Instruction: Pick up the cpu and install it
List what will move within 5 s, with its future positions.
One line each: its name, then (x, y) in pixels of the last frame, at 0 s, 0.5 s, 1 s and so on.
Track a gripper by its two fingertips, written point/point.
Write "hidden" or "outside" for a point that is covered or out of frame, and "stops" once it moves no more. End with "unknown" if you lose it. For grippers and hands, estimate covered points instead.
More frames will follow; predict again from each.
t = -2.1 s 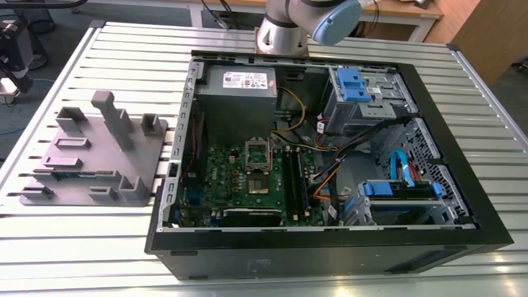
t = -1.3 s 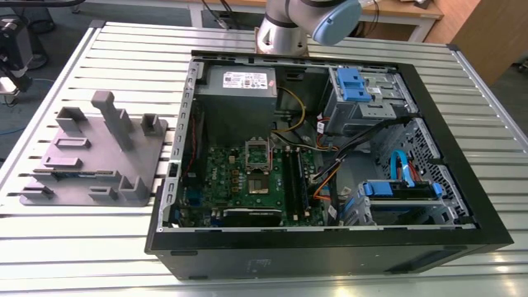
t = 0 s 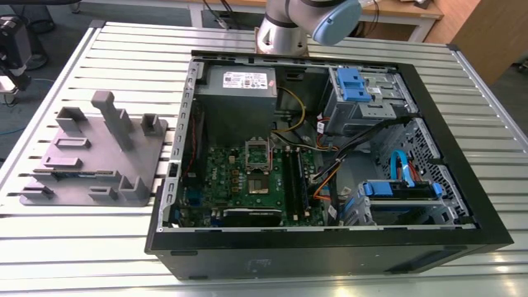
silver square CPU: (3, 84) (3, 84) (2, 83) (2, 83) (1, 82) (1, 82) (2, 82) (3, 82) (8, 82) (14, 82) (16, 82)
gripper: (26, 96)/outside (26, 96)/outside (25, 95)/outside (25, 95)/outside (24, 94)/outside (24, 93)/outside (25, 93)/outside (26, 93)/outside (27, 93)/outside (37, 93)/(9, 93) (37, 93)/(10, 93)

